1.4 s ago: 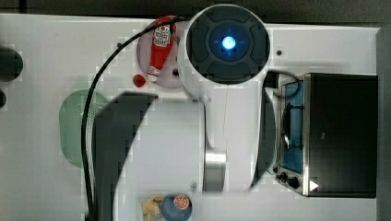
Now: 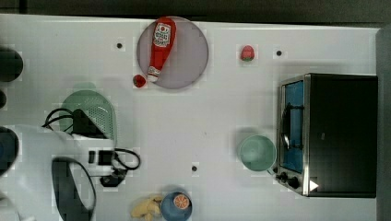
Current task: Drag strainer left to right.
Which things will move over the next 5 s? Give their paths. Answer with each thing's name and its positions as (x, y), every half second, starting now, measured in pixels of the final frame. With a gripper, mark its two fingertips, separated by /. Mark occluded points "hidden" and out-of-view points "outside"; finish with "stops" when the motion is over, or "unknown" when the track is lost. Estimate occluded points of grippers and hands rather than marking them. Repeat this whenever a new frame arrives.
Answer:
green oval strainer: (87, 129) (87, 129) (87, 129) (89, 130) (95, 130) (107, 134) (126, 133) (147, 132) (166, 131) (184, 131) (202, 132)
gripper: (118, 171)/(96, 146) (84, 169)/(73, 142) (90, 153)/(85, 128) (111, 144)/(110, 119) (116, 144)/(115, 119) (128, 150)/(128, 126) (149, 145)/(149, 121) (168, 147)/(170, 123) (182, 147)/(183, 123) (210, 145)/(212, 121) (222, 147)/(222, 123)

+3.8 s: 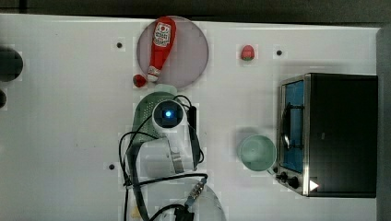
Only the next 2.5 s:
green oval strainer: (161, 131) (178, 131) (196, 132) (212, 132) stops
gripper: (175, 148)/(176, 124) (203, 145)/(205, 121) (218, 145)/(219, 121) (224, 147)/(221, 123) (223, 147)/(215, 121) (231, 144)/(216, 107)

